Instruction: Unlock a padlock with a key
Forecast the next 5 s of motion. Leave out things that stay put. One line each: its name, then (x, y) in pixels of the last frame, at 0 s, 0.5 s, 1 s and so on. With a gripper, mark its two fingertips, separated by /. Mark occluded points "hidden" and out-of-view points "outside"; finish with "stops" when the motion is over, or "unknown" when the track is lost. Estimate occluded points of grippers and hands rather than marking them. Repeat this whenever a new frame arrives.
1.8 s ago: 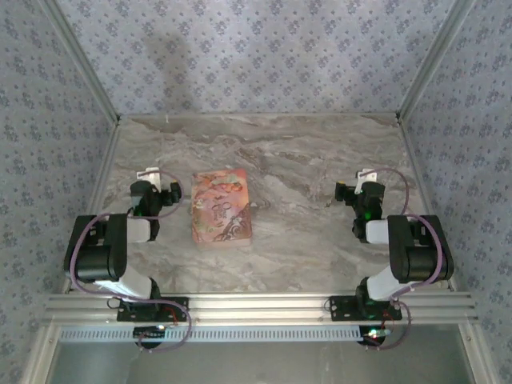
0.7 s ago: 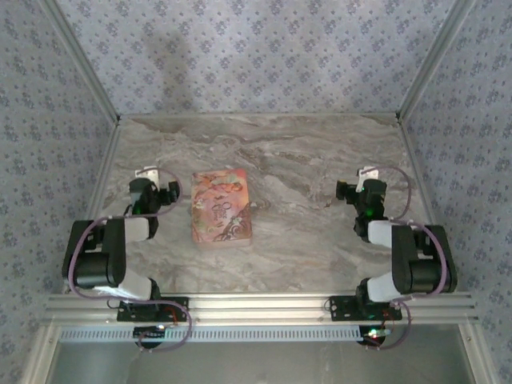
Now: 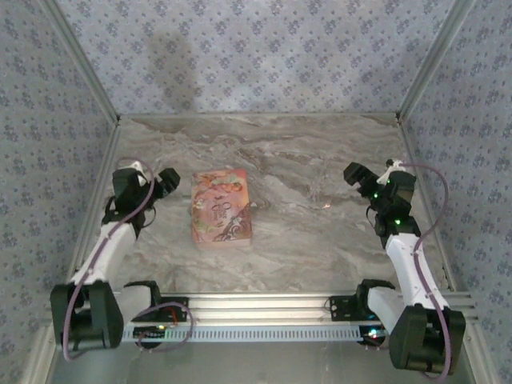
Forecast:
pink storybook-print box: (222, 208) (222, 208) (227, 204) (243, 194) (253, 189) (255, 189) (258, 189) (263, 192) (265, 190) stops
small blue padlock: hidden hidden hidden hidden hidden (236, 210) (241, 211) (256, 217) (263, 216) stops
robot's left gripper: (156, 181)/(174, 170) (186, 230)/(201, 219) (198, 231)/(215, 221) (250, 219)/(270, 217) (233, 193)/(258, 190) (208, 159)/(232, 154) (223, 173)/(244, 171) (228, 191)/(249, 188) (228, 189)/(250, 185) (229, 186)/(252, 182) (222, 189)/(246, 186)
robot's right gripper: (350, 165)/(369, 178) (316, 200)/(334, 207) (302, 210)/(321, 215) (300, 213)/(320, 217) (295, 215)/(314, 220) (284, 208)/(304, 215) (285, 203)/(303, 211) (287, 186)/(302, 194) (284, 177)/(299, 184) (285, 176)/(302, 183) (310, 176)/(327, 181)

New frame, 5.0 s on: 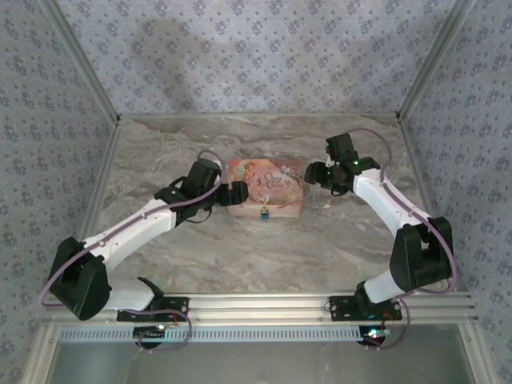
small metal key: (327, 206) (327, 206) (327, 206) (327, 206) (328, 203) hidden (302, 174) (292, 176) (286, 177) stops
robot's left gripper: (221, 188)/(245, 186) (251, 212)/(275, 216) (260, 211)/(286, 217) (260, 211)/(285, 216) (256, 213)/(281, 218) (242, 198)/(268, 200) (247, 174)/(266, 173) (272, 169)/(285, 169) (279, 167)/(287, 167) (284, 166)/(284, 166) (283, 166)/(283, 166)
robot's right gripper: (310, 176)/(327, 181) (329, 194)/(341, 198) (327, 201)/(336, 204) (328, 200)/(332, 201) (329, 200)/(330, 201) (333, 175)/(333, 176) (310, 166)/(311, 166) (291, 176)/(291, 176) (288, 177)/(289, 177) (289, 177)/(289, 177) (296, 179)/(306, 175)

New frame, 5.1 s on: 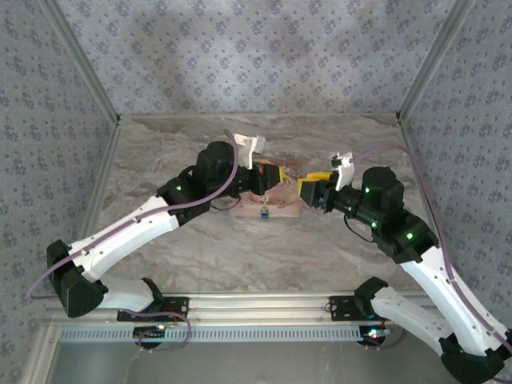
robot's right gripper: (298, 180)/(307, 176) (289, 183)/(293, 180) (288, 183)/(291, 180) (289, 184)/(290, 183) (290, 185)/(290, 185) (290, 184)/(291, 184) (291, 183)/(293, 181) (295, 179)/(299, 175) (289, 181)/(291, 178) stops

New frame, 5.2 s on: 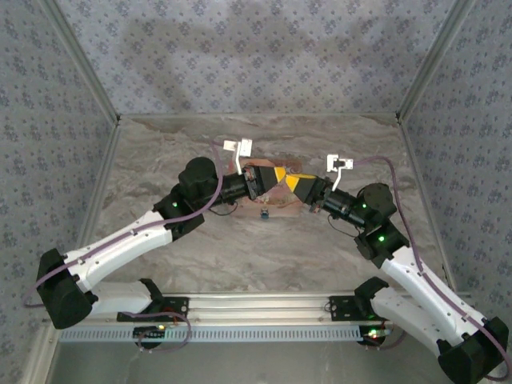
pink storybook-print box: (265, 188) (265, 188) (265, 188) (265, 188) (265, 188) (265, 188) (267, 184) (271, 180) (273, 177) stops
small blue padlock: (265, 213) (265, 213) (265, 213) (265, 213) (265, 213) (265, 213) (268, 209) (273, 206) stops
small metal key: (286, 174) (286, 175) (281, 187) (269, 216) hidden hidden hidden hidden hidden hidden hidden
robot's left gripper: (283, 166)/(283, 166) (283, 168)/(283, 168) (265, 169)/(277, 170) (246, 211)/(268, 212) (248, 218)/(271, 220) (256, 215)/(279, 220) (264, 210)/(287, 218) (275, 206)/(292, 214) (277, 203)/(291, 210) (267, 206)/(286, 213) (275, 199)/(296, 209)
robot's right gripper: (288, 177)/(288, 177) (289, 178)/(289, 178) (296, 178)/(296, 178) (308, 174)/(309, 174) (304, 145)/(304, 145) (293, 131)/(294, 131) (289, 139)/(289, 139) (286, 144)/(287, 144) stops

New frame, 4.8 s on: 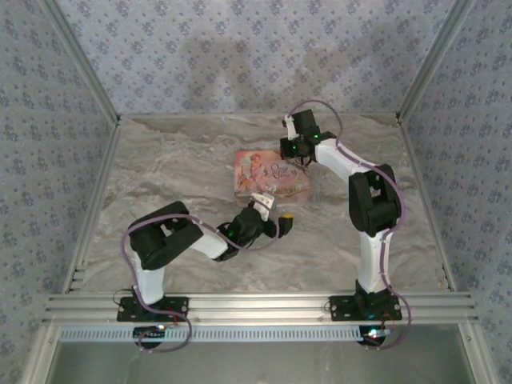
pink storybook-print box: (272, 177) (275, 176) (277, 175) (277, 175) (275, 176) (269, 178) (266, 179) (263, 179) stops
small blue padlock: (274, 204) (279, 204) (282, 204) hidden hidden (266, 204) (265, 204) (262, 204) (259, 205) (262, 204) (265, 205)
robot's left gripper: (271, 201)/(292, 211) (279, 201)/(296, 210) (280, 201)/(297, 211) (274, 201)/(295, 211) (281, 200)/(298, 211) (272, 205)/(289, 215) (245, 203)/(267, 210) (244, 206)/(264, 208) (252, 205)/(272, 207) (260, 205)/(279, 210) (263, 205)/(284, 215)
robot's right gripper: (284, 146)/(284, 146) (282, 146)/(282, 145) (284, 145)/(284, 145) (314, 151)/(314, 151) (312, 162)/(313, 162) (309, 164)/(309, 164) (301, 176)/(302, 176) (295, 137)/(296, 137) (284, 144)/(285, 144) (281, 146)/(281, 146) (280, 146)/(280, 146)

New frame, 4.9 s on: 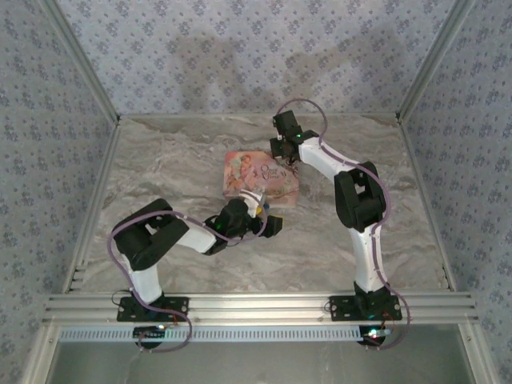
pink storybook-print box: (262, 178) (257, 181) (255, 182) (254, 184) (255, 183) (256, 182) (259, 181) (260, 181) (260, 181) (255, 181) (249, 181)
small blue padlock: (265, 205) hidden hidden hidden hidden hidden (265, 208) (267, 207) (263, 205) (254, 204) (245, 204)
robot's left gripper: (263, 205)/(284, 214) (258, 205)/(281, 214) (250, 210)/(274, 219) (252, 210)/(276, 221) (256, 208)/(278, 218) (258, 207)/(278, 216) (265, 206)/(281, 214) (269, 205)/(285, 210) (269, 204)/(279, 205) (262, 203)/(271, 203) (253, 204)/(261, 203)

